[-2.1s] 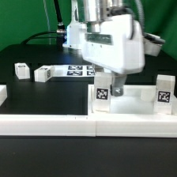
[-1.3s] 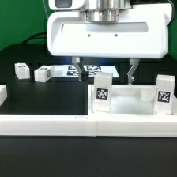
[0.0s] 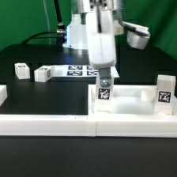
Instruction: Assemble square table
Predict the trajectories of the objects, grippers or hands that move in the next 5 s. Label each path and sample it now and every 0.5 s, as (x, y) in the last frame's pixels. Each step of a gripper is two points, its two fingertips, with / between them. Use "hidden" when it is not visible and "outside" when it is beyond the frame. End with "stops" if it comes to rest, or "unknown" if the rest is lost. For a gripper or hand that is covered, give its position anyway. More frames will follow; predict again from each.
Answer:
gripper: (105, 81)/(106, 85) (103, 81)/(109, 87) (97, 79)/(118, 84) (91, 88)/(125, 90) (97, 88)/(112, 90) (105, 86)/(109, 90) (108, 86)/(106, 91) (102, 86)/(117, 93) (92, 87)/(118, 92) (87, 90)/(123, 92) (93, 89)/(116, 92)

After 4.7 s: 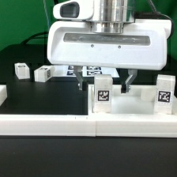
gripper: (87, 89)/(122, 92) (97, 89)/(112, 92) (100, 89)/(109, 93) (105, 90)/(104, 95) (106, 90)/(103, 95) (113, 86)/(106, 96) (133, 68)/(129, 76) (133, 69)/(130, 76) (128, 64)/(132, 72) (127, 67)/(131, 75) (121, 80)/(125, 87)

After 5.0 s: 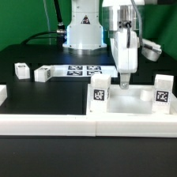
white tagged table leg: (100, 95) (100, 95) (100, 94) (101, 94) (101, 93) (104, 91) (106, 88) (121, 86) (141, 82) (121, 72) (111, 70)
white tagged table leg: (163, 95) (163, 95) (163, 95) (163, 95) (161, 93) (149, 86) (138, 79) (133, 72) (124, 68) (83, 64) (69, 64)
white square tabletop: (131, 104) (131, 104) (131, 103) (131, 103) (128, 103) (115, 100) (102, 97) (98, 95) (108, 94) (83, 88) (75, 87)
gripper: (121, 80)/(125, 87) (120, 86)/(123, 94) (121, 89)/(122, 91) (121, 89)/(121, 90) (113, 88)/(114, 89) (93, 87)/(94, 88) (67, 85)/(69, 86) (67, 86)/(69, 86) (70, 91)/(73, 91) (59, 90)/(61, 90) (68, 95)/(69, 95)

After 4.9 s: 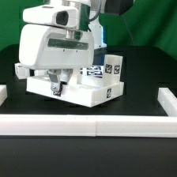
white tagged table leg: (113, 70) (103, 70) (122, 74) hidden hidden hidden hidden hidden (150, 77) stops
white tagged table leg: (72, 64) (57, 68) (72, 73) (79, 74) (90, 75) (99, 76) stops
white square tabletop: (76, 86) (74, 93) (98, 100) (106, 101) (121, 102) (132, 103) stops
gripper: (60, 91)/(61, 90) (75, 101)/(75, 100) (100, 108)/(100, 107) (110, 112)/(110, 111) (134, 115)/(133, 114) (134, 115)/(133, 114) (137, 119)/(132, 111) (140, 122)/(135, 113) (130, 84)/(127, 79) (116, 60)/(127, 61) (81, 50)/(105, 52)

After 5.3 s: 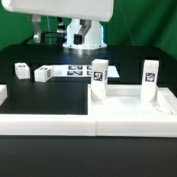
gripper: (43, 42)/(75, 44) (45, 42)/(80, 45) (37, 41)/(66, 42) (37, 43)/(65, 44) (24, 48)/(46, 47) (26, 56)/(48, 55) (29, 60)/(50, 60) (32, 66)/(53, 66) (36, 71)/(56, 72) (36, 73)/(56, 74) (41, 73)/(50, 74)

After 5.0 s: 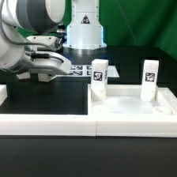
white tagged table leg: (47, 73) (47, 73) (45, 59) (49, 43) (55, 27) (94, 33) (111, 37) (137, 51) (168, 65) (171, 65) (175, 66)
gripper: (41, 73)/(50, 74) (41, 73)/(50, 73) (41, 51)/(52, 50) (40, 46)/(51, 45) (45, 24)/(59, 23) (92, 23)/(108, 22) (98, 27)/(114, 25) (138, 44)/(154, 43) (159, 56)/(175, 56) (164, 52)/outside (166, 61)/outside

